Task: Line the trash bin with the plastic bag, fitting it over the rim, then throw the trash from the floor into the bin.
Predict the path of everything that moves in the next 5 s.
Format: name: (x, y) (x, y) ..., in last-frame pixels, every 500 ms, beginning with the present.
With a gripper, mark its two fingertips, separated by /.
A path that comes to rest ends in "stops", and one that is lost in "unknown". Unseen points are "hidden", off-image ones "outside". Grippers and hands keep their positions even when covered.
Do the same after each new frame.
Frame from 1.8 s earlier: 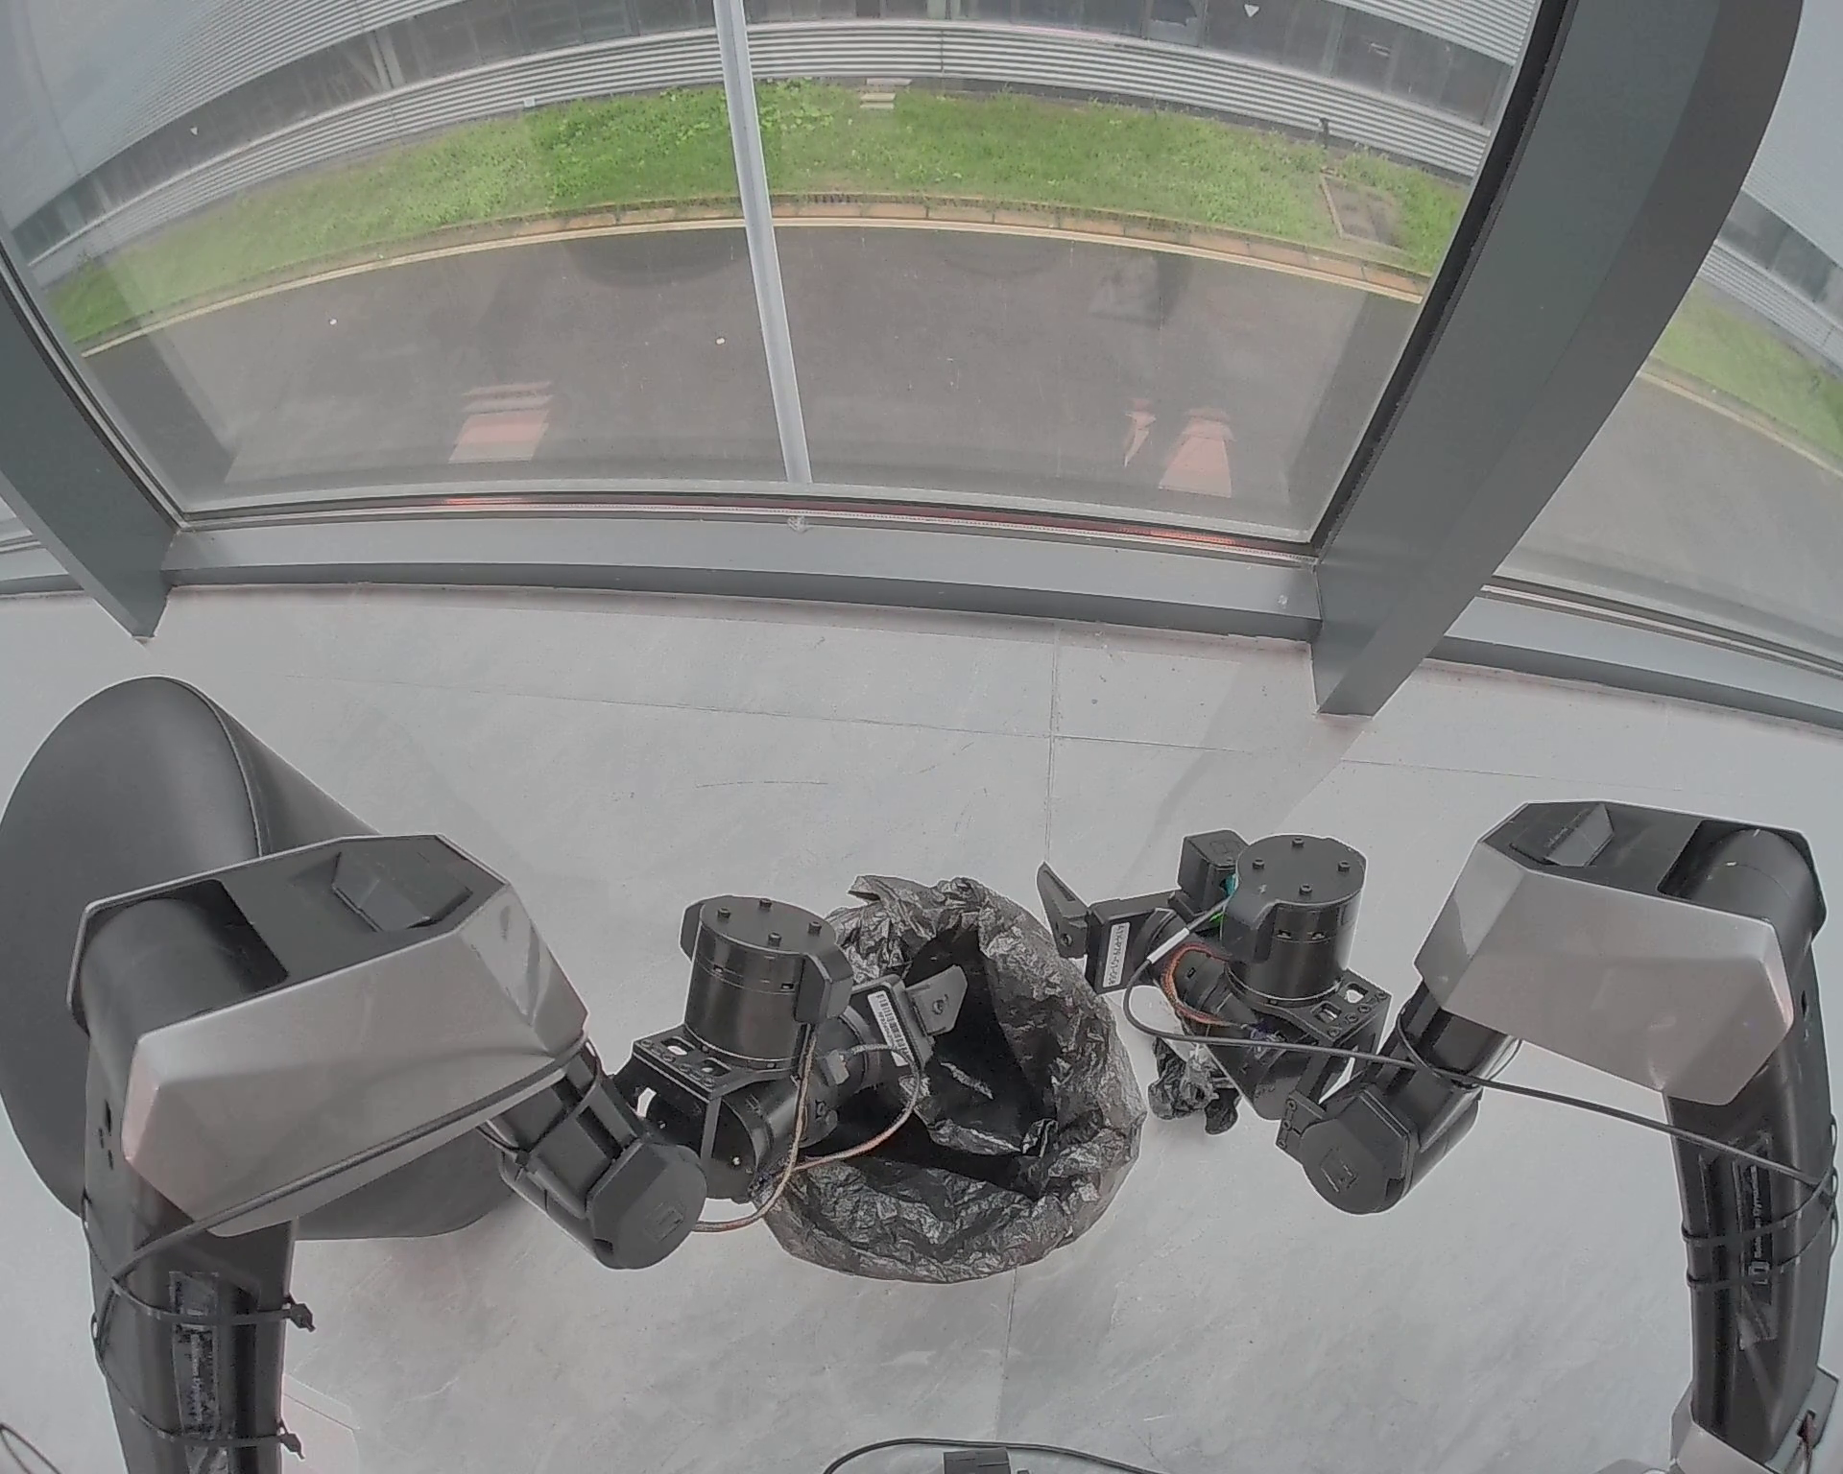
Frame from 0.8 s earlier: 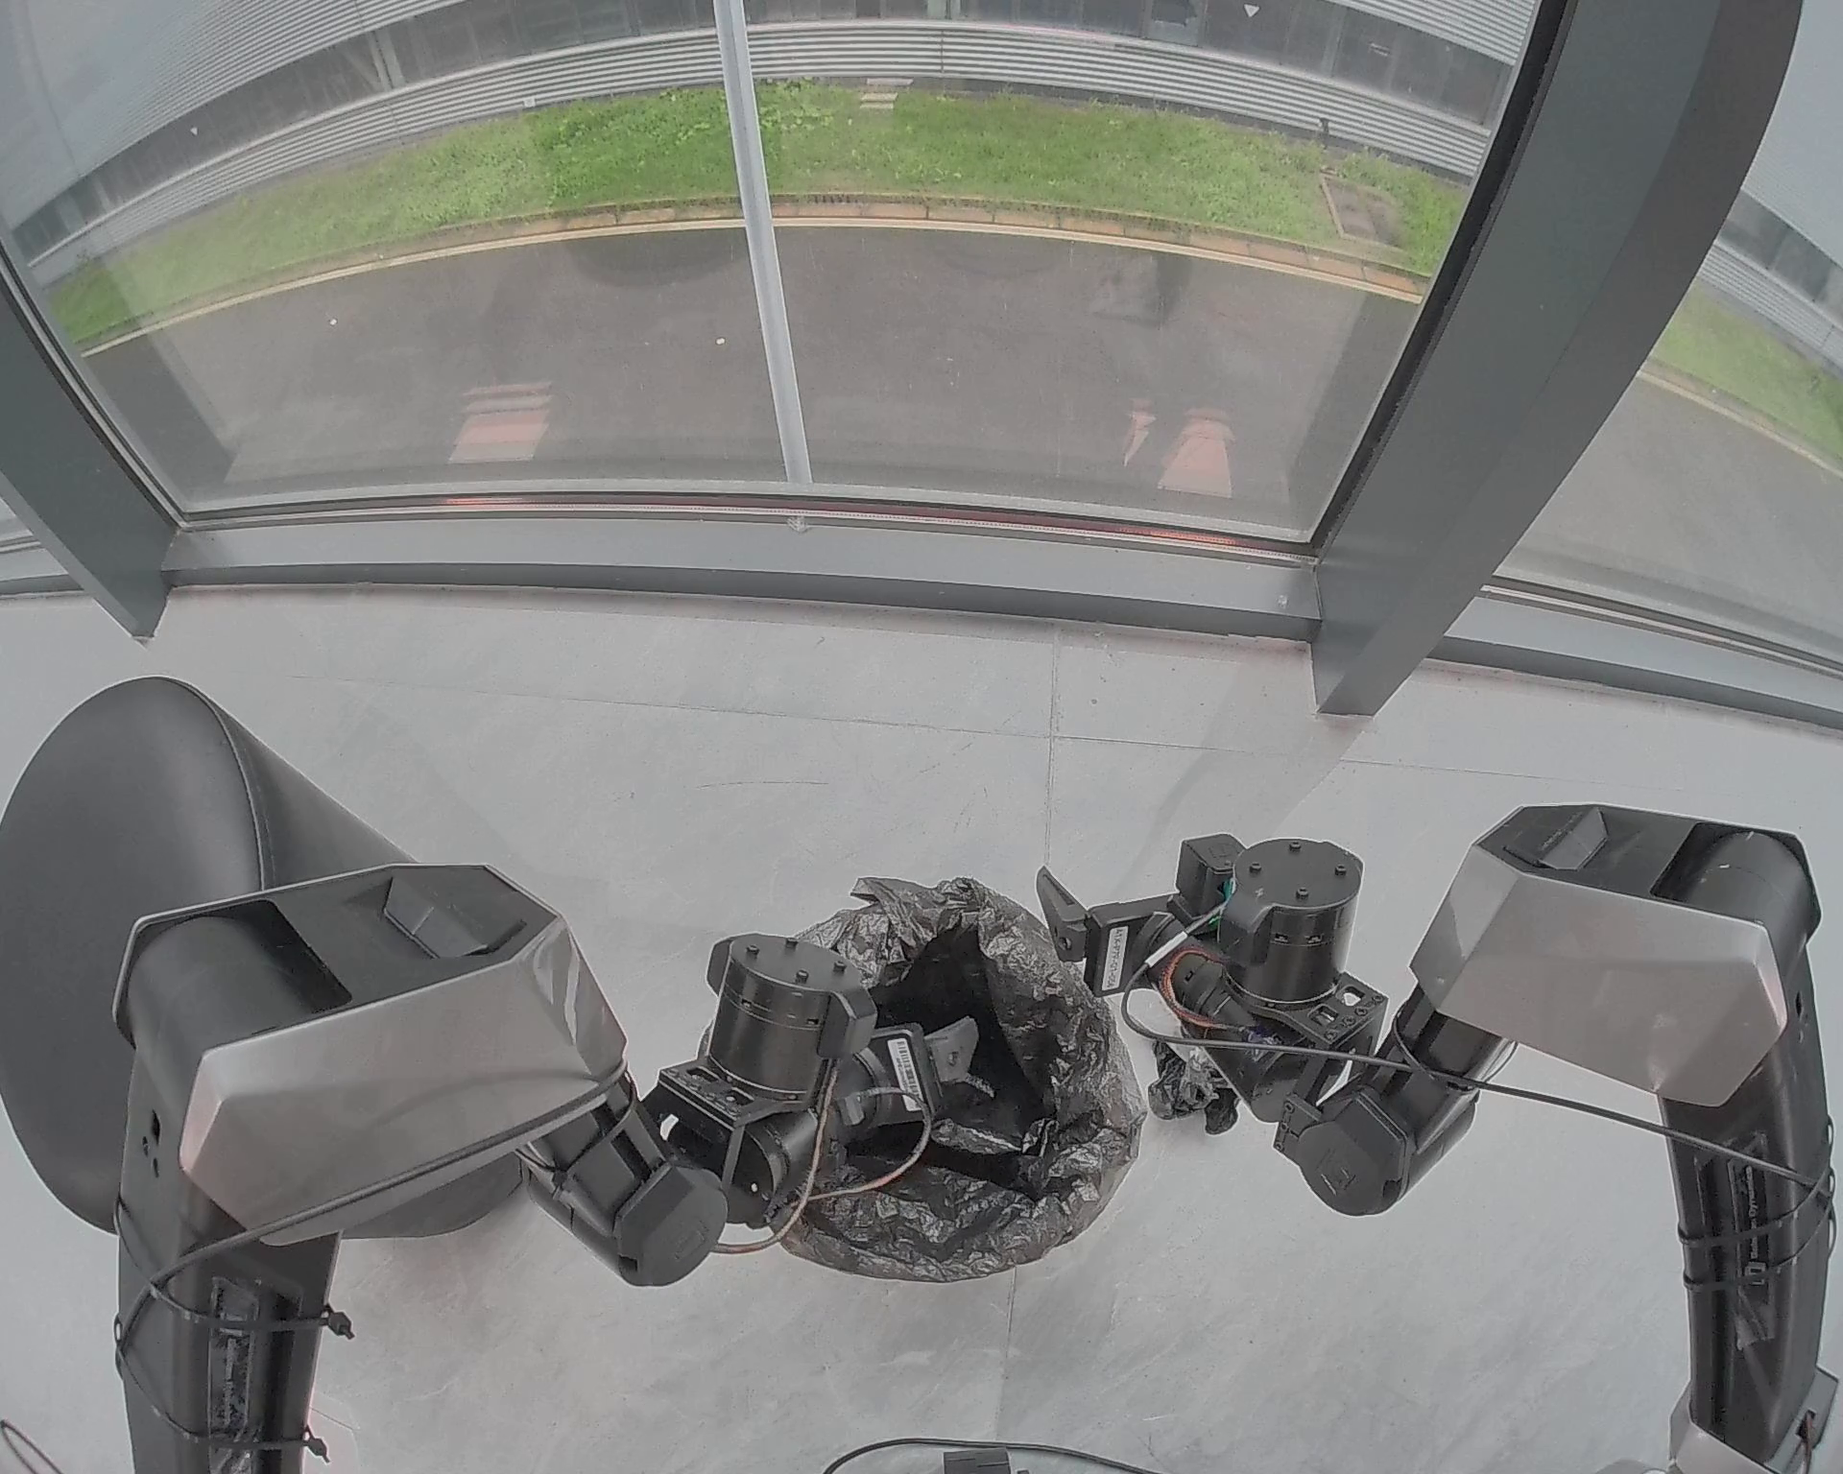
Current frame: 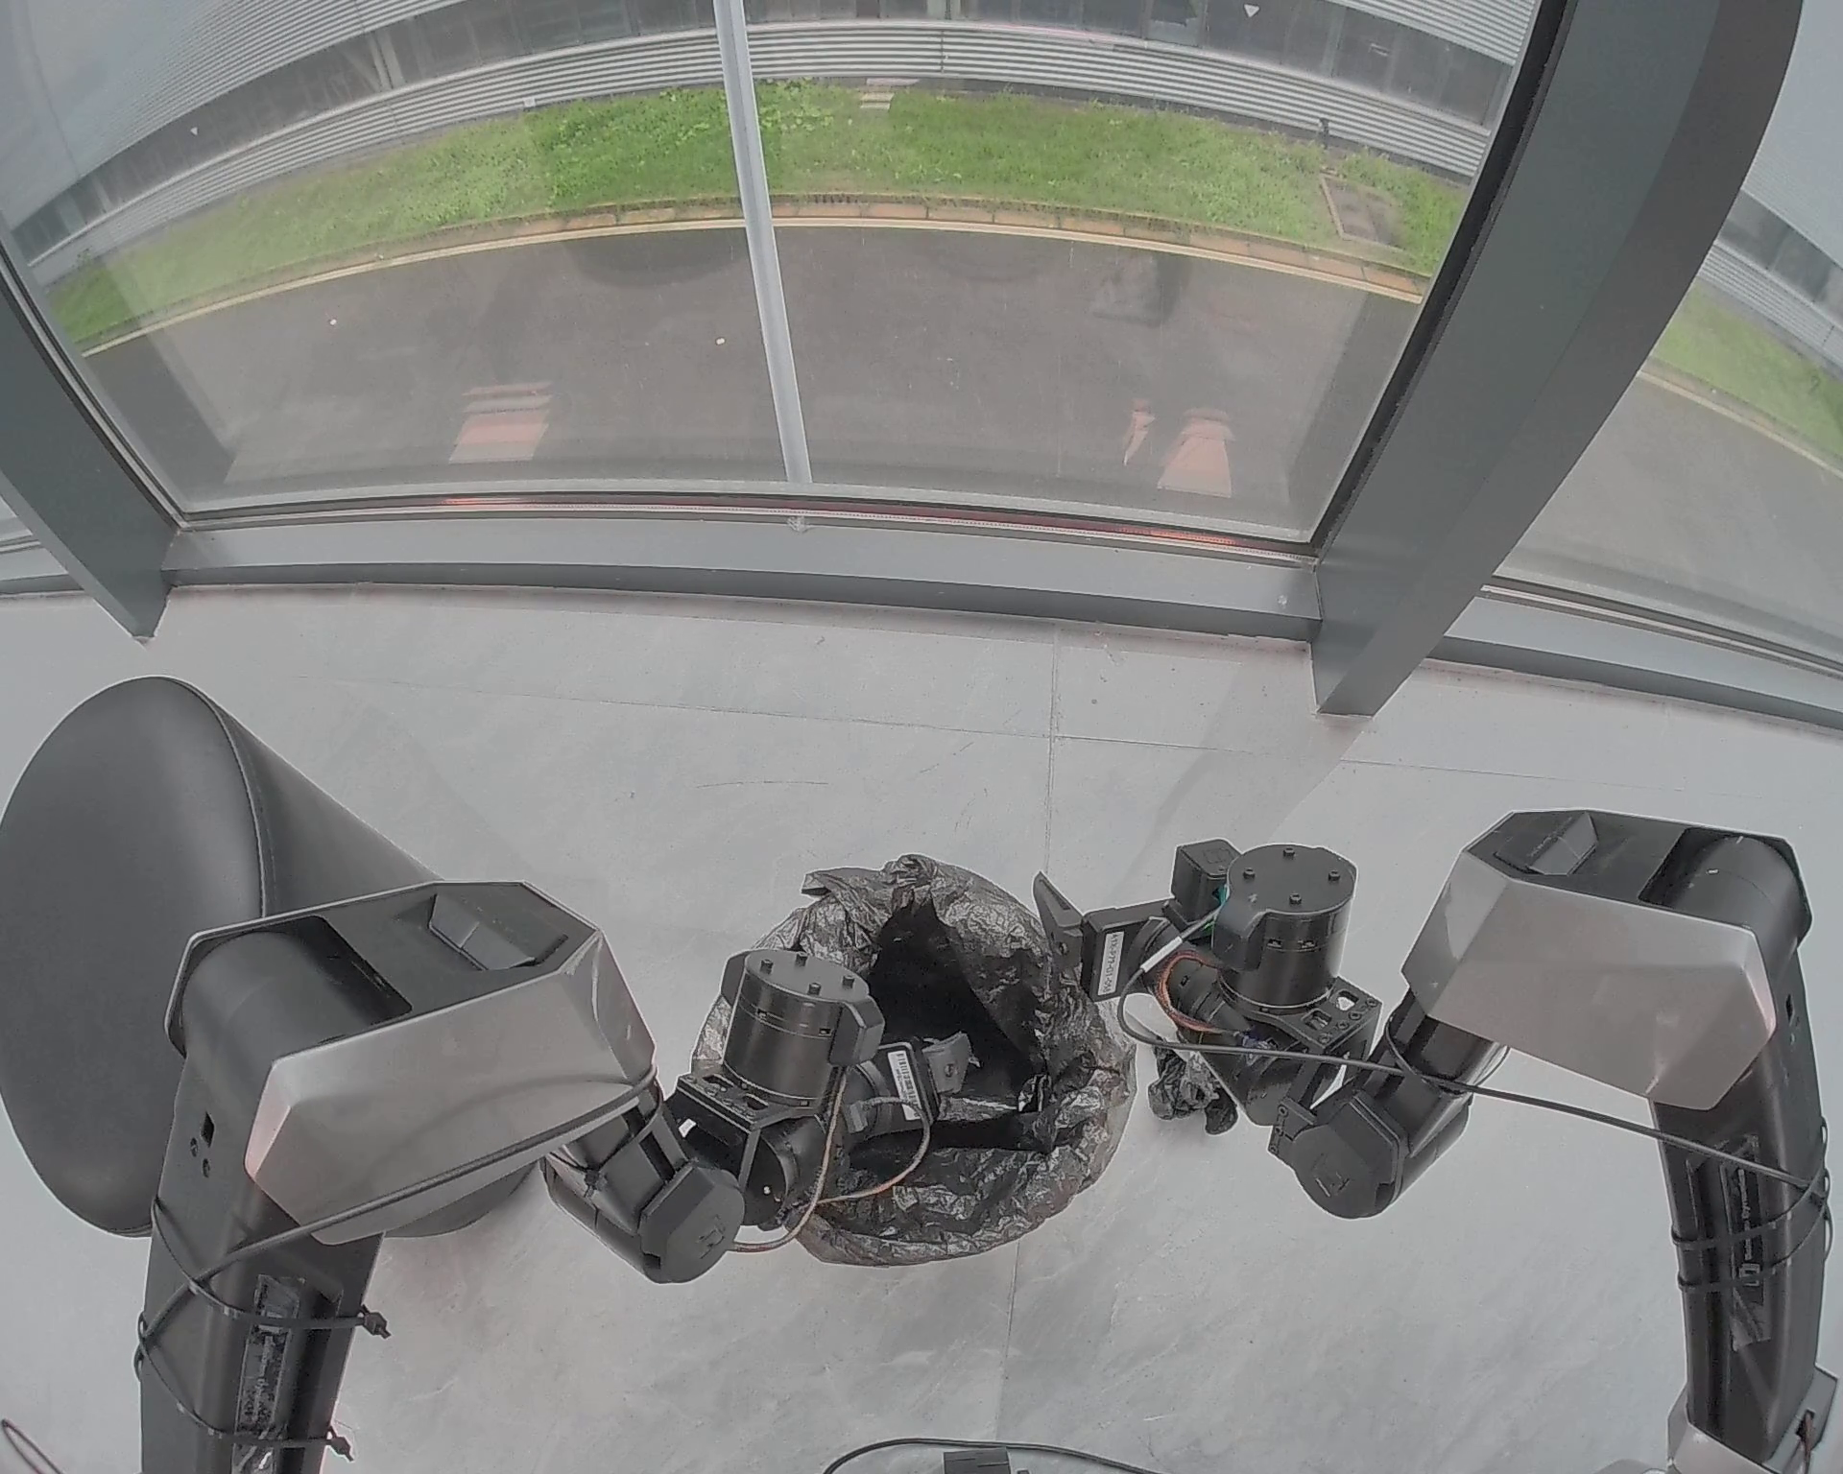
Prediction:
crumpled black and white plastic trash: (1187, 1039) (1187, 1039) (1187, 1039) (1187, 1039) (1182, 1049) (1175, 1064) (1171, 1084) (1181, 1123) (1169, 1111) (1159, 1073) (1158, 1071)
robot's left gripper: (830, 1079)/(959, 1058) (867, 985)/(1017, 956) (416, 790)/(544, 728) (207, 804)/(292, 744) (194, 829)/(274, 772) (205, 840)/(286, 784) (209, 845)/(290, 789) stops
robot's right gripper: (1046, 887)/(1179, 864) (1050, 898)/(1181, 873) (1090, 898)/(1217, 865) (1094, 880)/(1208, 832) (1133, 940)/(1234, 888) (1129, 970)/(1227, 922) (1130, 1149)/(1224, 1099) (1160, 1228)/(1253, 1179) (1133, 1189)/(1227, 1140) (1111, 1106)/(1209, 1052) (1109, 1076)/(1207, 1021)

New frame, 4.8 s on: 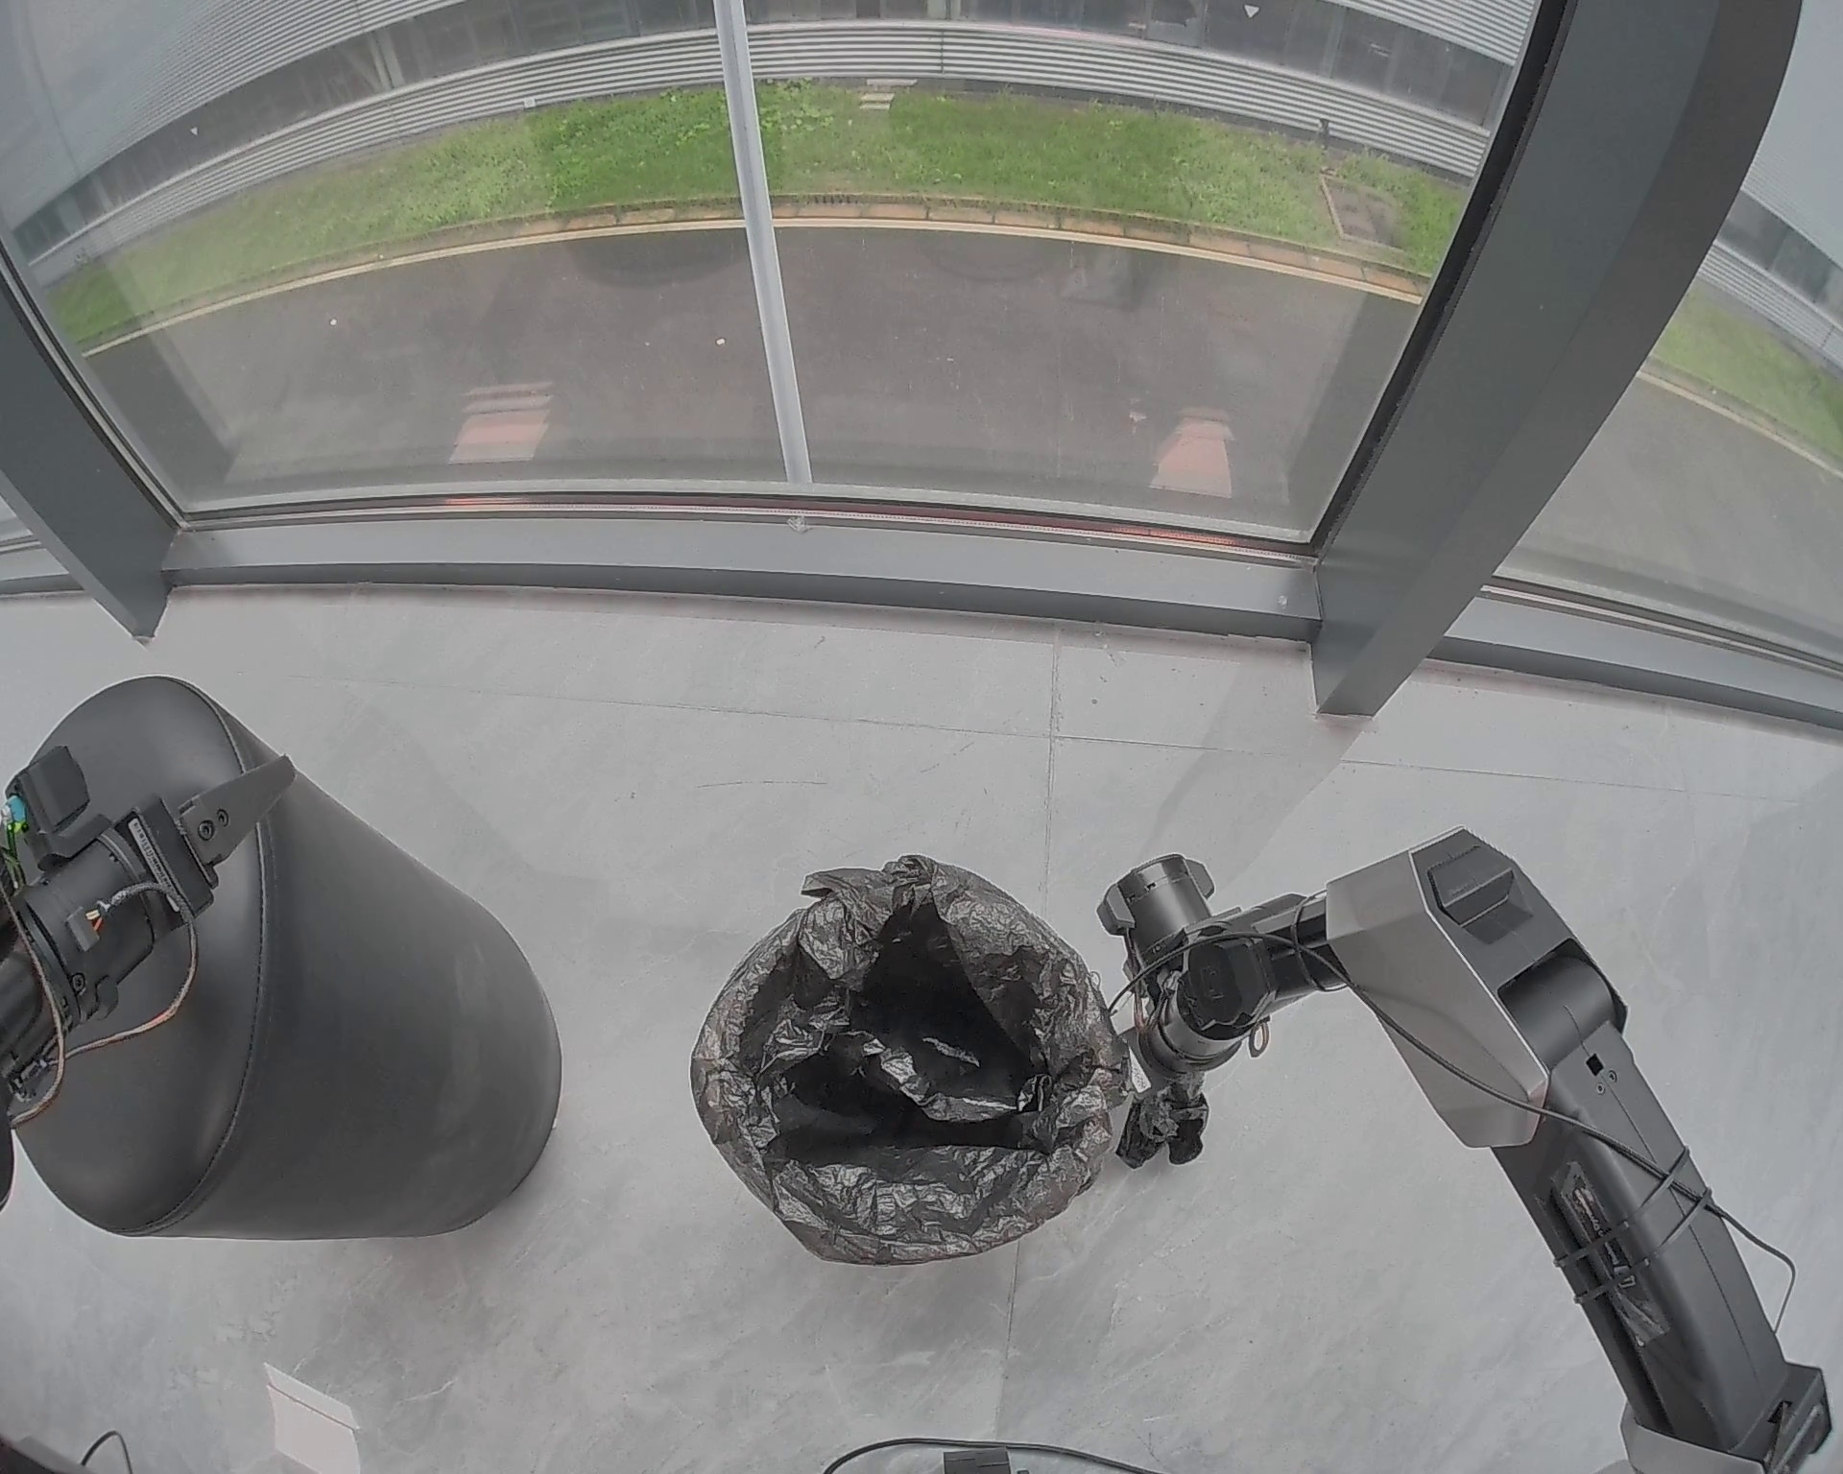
crumpled black and white plastic trash: (1158, 1071) (1158, 1071) (1156, 1007) (1129, 869) (1036, 758) (970, 811) (946, 939) (918, 1050) (871, 1092) (900, 1102) (916, 1107)
robot's right gripper: (1114, 1090)/(1211, 1034) (1126, 1067)/(1188, 1033) (1156, 1016)/(1163, 1012) (1148, 837)/(1155, 832) (1075, 713)/(1083, 707) (971, 776)/(979, 767) (1028, 921)/(1039, 913) (971, 1034)/(981, 1026) (916, 1075)/(975, 1033) (842, 1084)/(984, 993) (849, 1189)/(1002, 1134)

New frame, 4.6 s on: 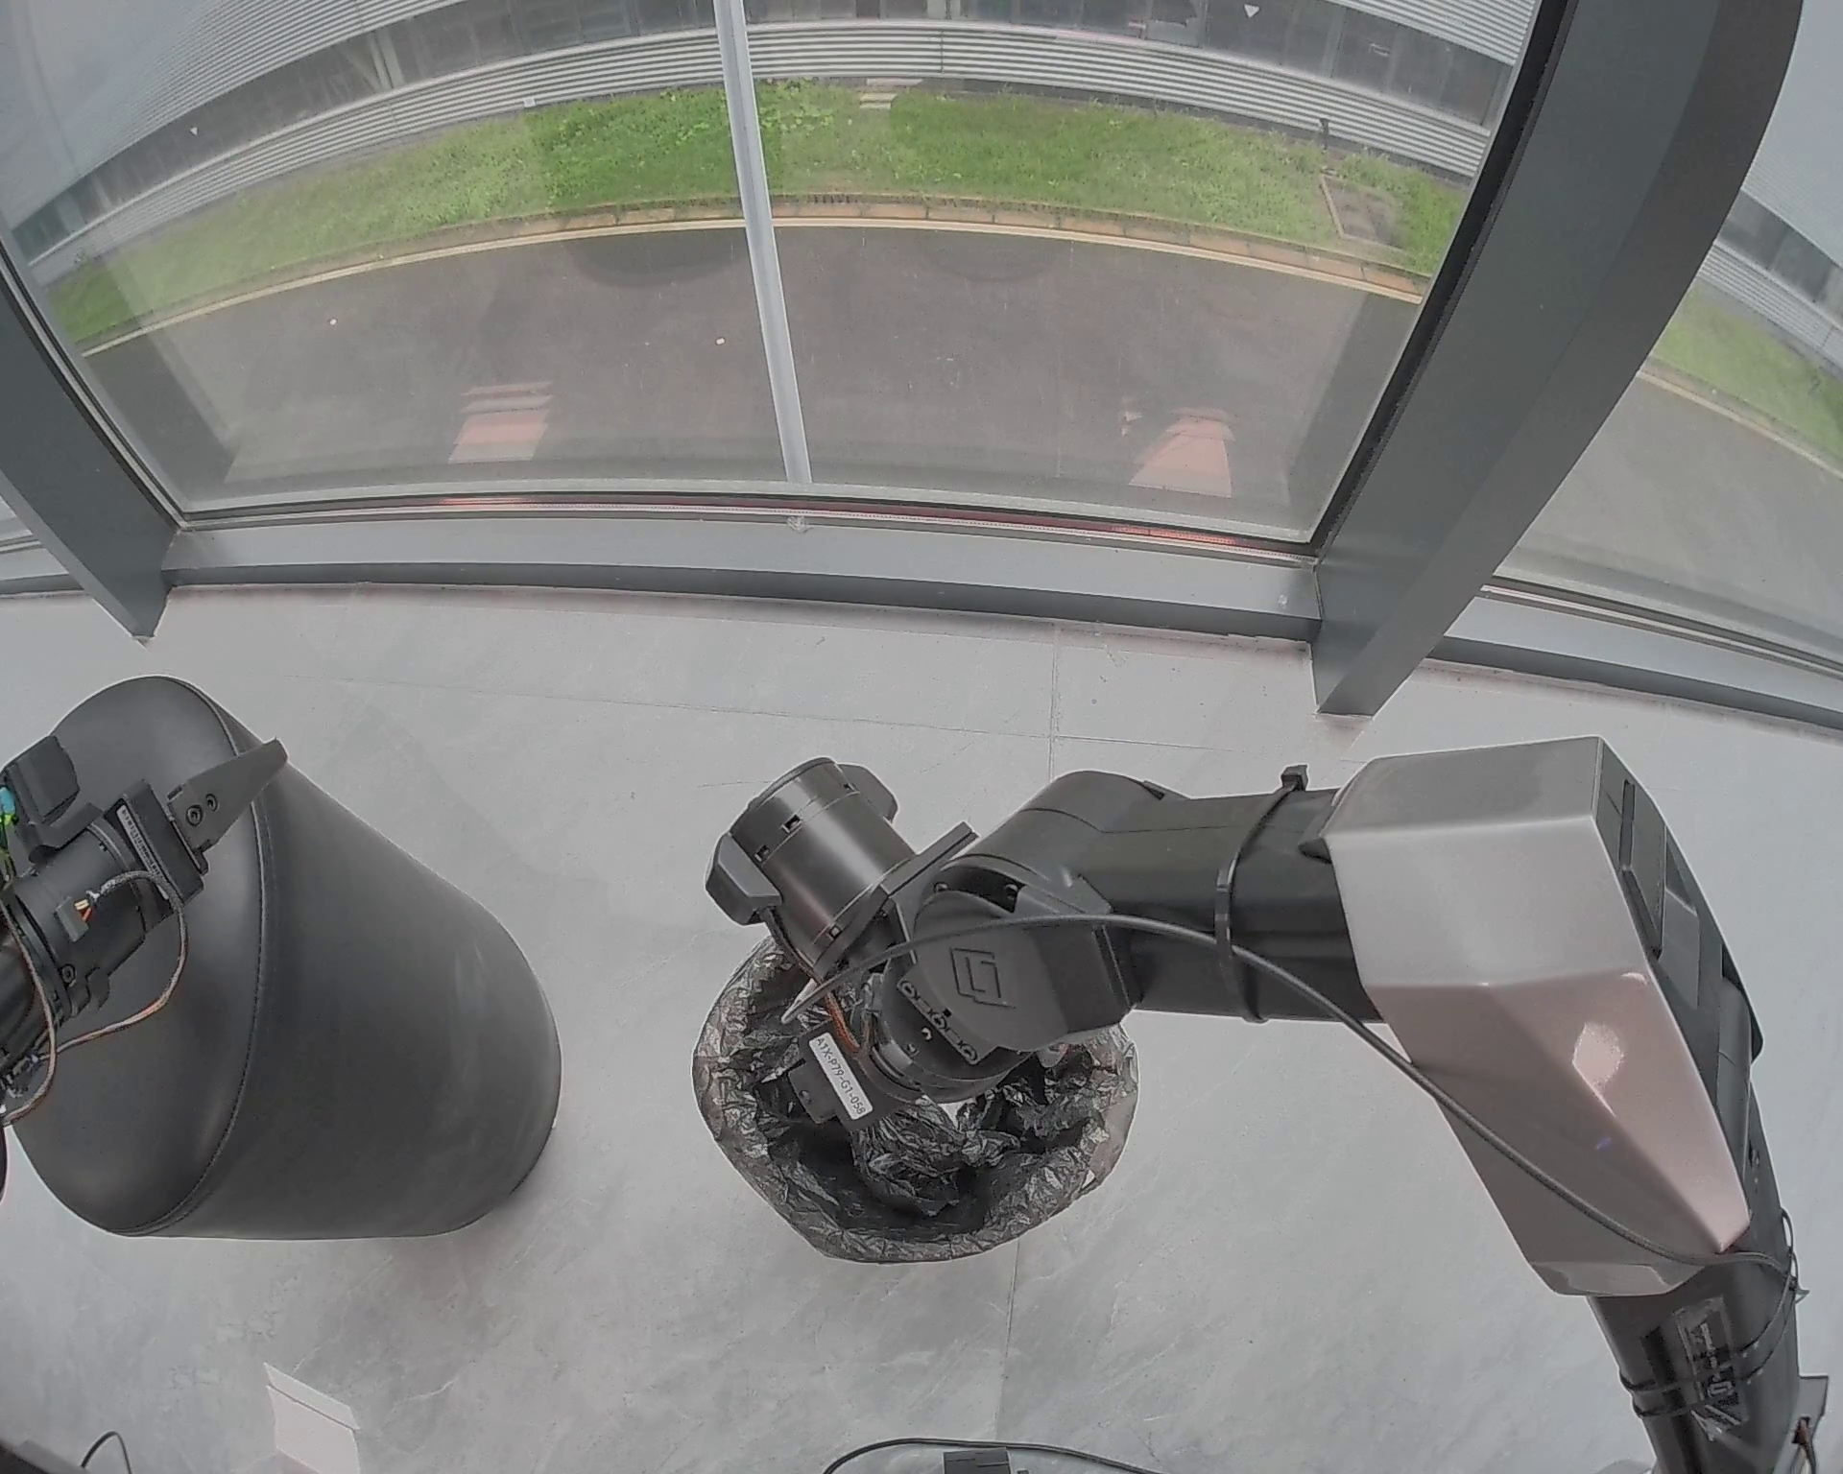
robot's left gripper: (206, 824)/(284, 765) (207, 825)/(285, 766) (213, 830)/(291, 772) (208, 818)/(282, 753) (115, 845)/(189, 737) (111, 1185)/(205, 1176) (170, 1323)/(276, 1375) (127, 1326)/(228, 1363) (98, 1321)/(198, 1342) (43, 1249)/(134, 1264) (46, 1251)/(155, 1275)
robot's right gripper: (835, 1087)/(982, 1004) (854, 1202)/(1003, 1151) (879, 1165)/(1004, 1113) (898, 1191)/(1010, 1130) (842, 1149)/(969, 1079) (948, 1160)/(1086, 1039) (1293, 1103)/(1450, 929) (1543, 883)/(1708, 712) (1729, 748)/outside outside outside

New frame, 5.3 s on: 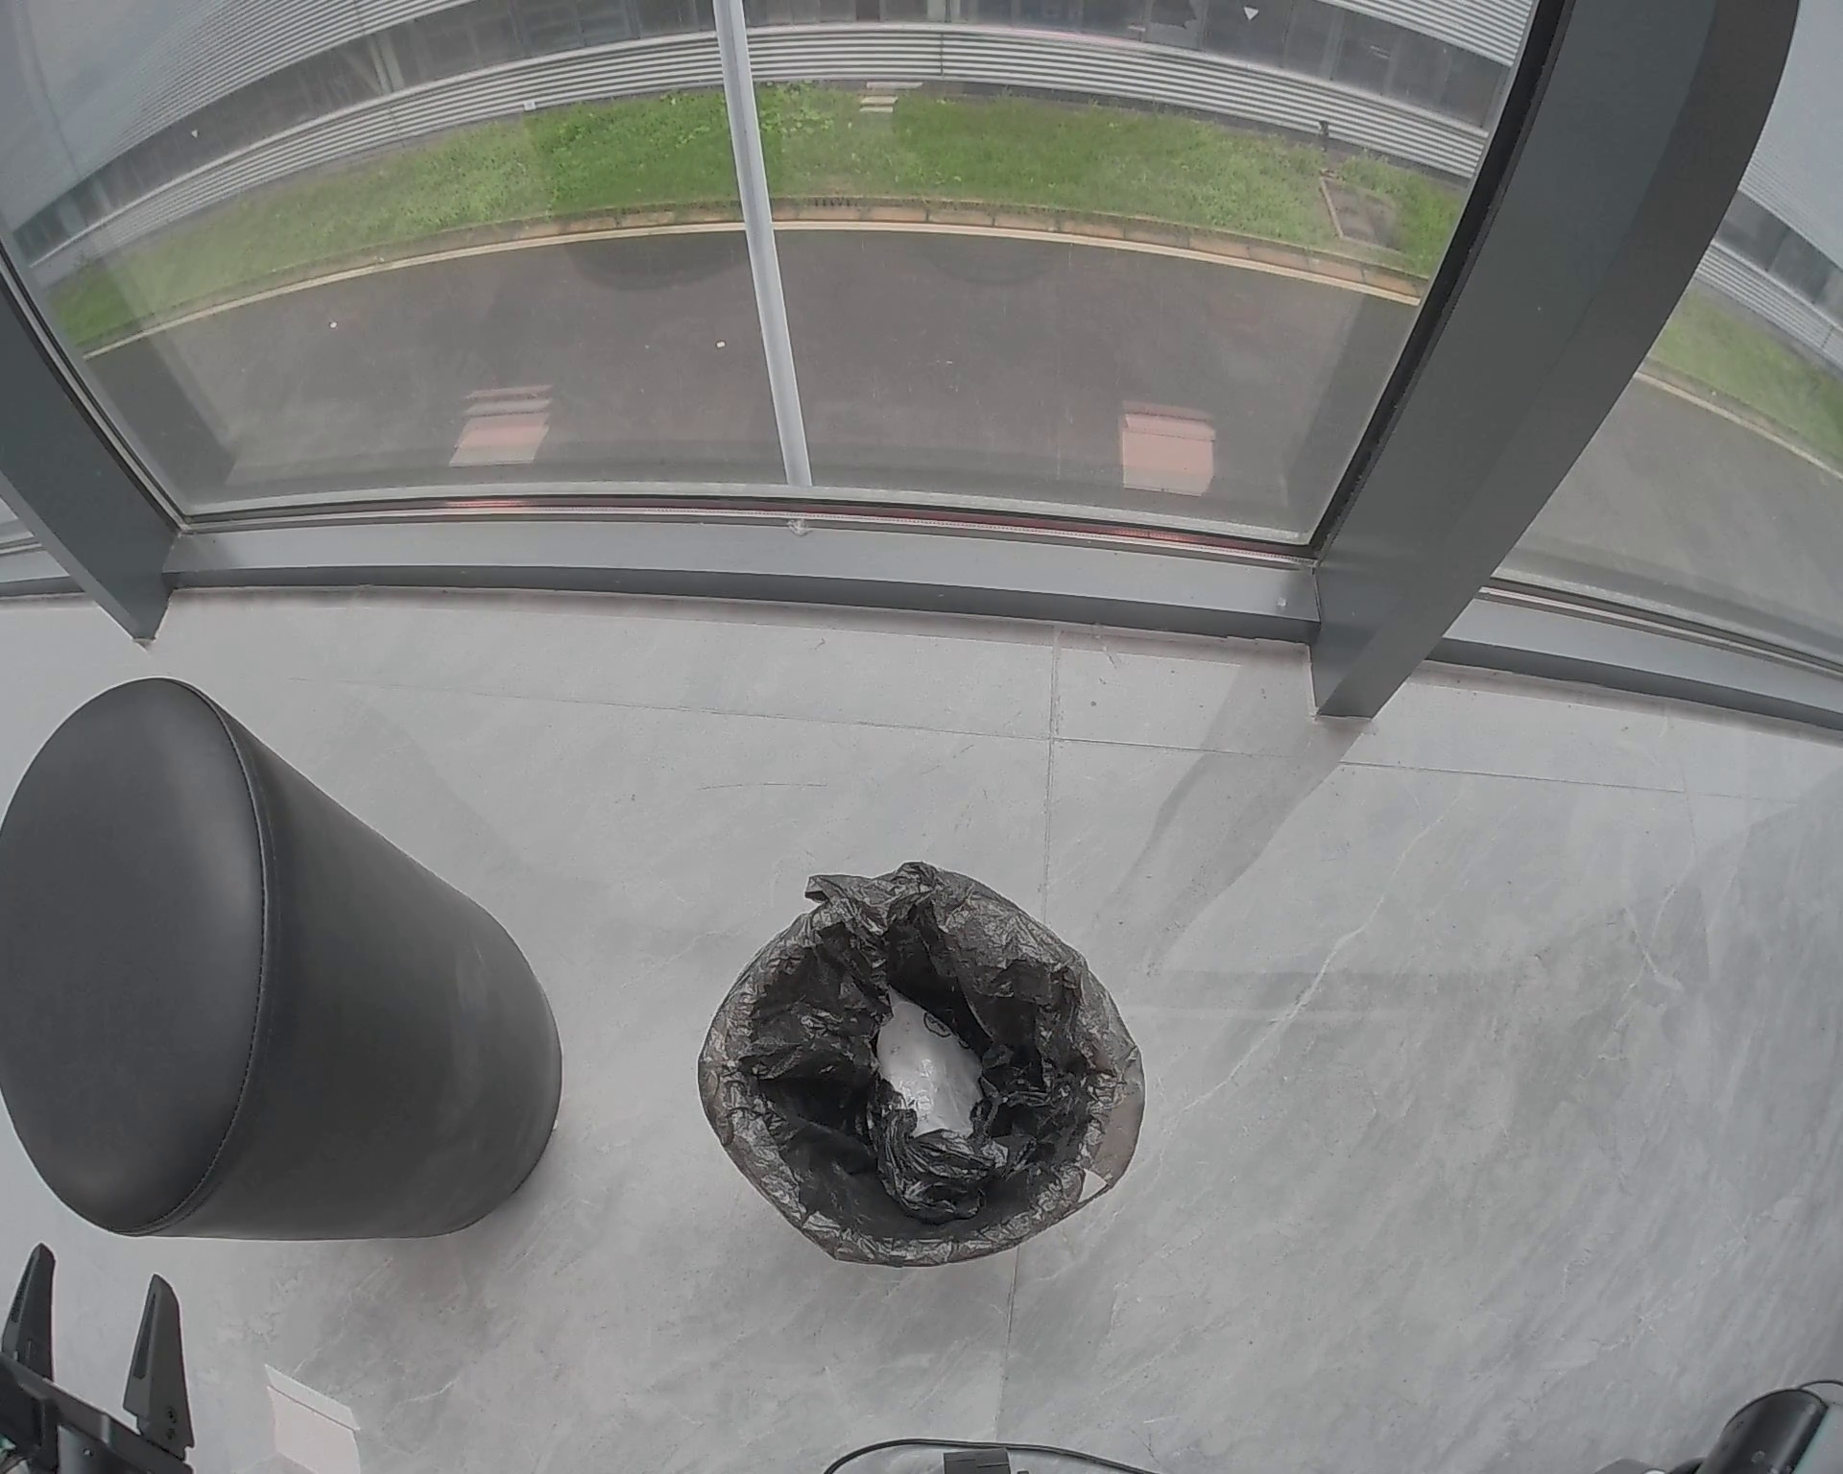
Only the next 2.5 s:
robot's left gripper: (60, 1256)/(171, 1287) (70, 1259)/(182, 1295) (83, 1260)/(195, 1303) (84, 1262)/(194, 1302) (74, 1260)/(190, 1301) (96, 1259)/(230, 1330)
robot's right gripper: outside outside outside (1781, 1196)/outside (1741, 1234)/(1839, 1163) (1731, 1244)/(1830, 1167)

